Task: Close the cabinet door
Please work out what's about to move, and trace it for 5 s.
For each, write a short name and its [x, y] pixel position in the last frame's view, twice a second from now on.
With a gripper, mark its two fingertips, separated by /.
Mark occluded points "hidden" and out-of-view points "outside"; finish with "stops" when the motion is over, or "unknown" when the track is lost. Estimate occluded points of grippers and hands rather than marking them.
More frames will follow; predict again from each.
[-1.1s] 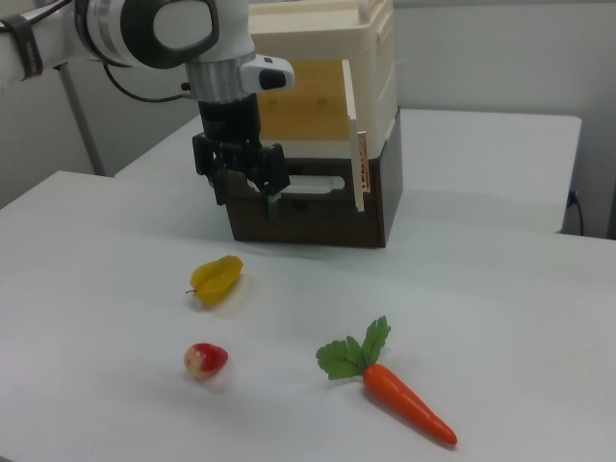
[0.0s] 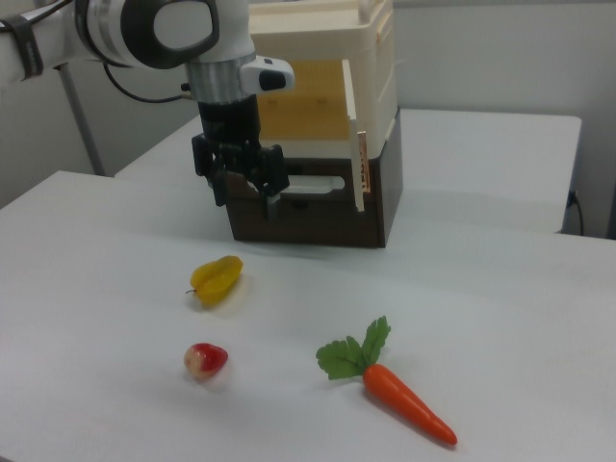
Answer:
cream cabinet door: [353, 133] [353, 133] [353, 133] [353, 133] [353, 133] [353, 133] [353, 133] [353, 133] [346, 131] [332, 126] [317, 120]
gripper: [271, 217]/[227, 205] [271, 217]/[227, 205] [273, 217]/[229, 205] [275, 218]/[231, 206] [274, 219]/[230, 208] [274, 210]/[232, 200] [289, 210]/[278, 208] [384, 216]/[383, 216] [427, 204]/[427, 204] [393, 178]/[392, 178] [340, 166]/[339, 166]

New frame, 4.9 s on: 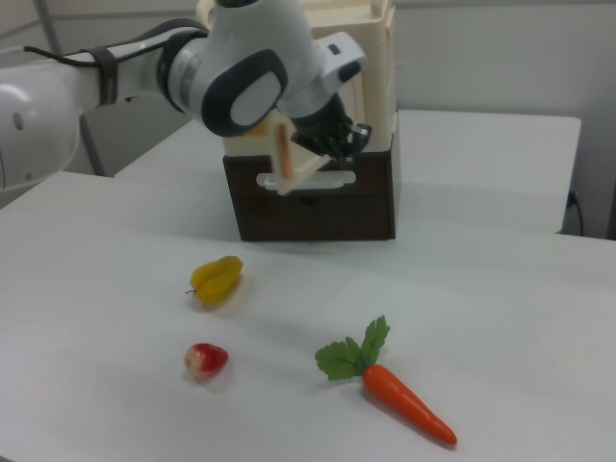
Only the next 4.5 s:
cream cabinet door: [321, 122] [307, 111] [298, 103] [298, 102] [298, 100] stops
gripper: [353, 166]/[352, 166] [310, 163]/[310, 163] [262, 152]/[262, 152] [257, 134]/[256, 134] [261, 113]/[258, 112] [260, 110]/[257, 110] [257, 106]/[254, 106] [252, 124]/[249, 123] [224, 169]/[221, 169] [224, 206]/[197, 200]

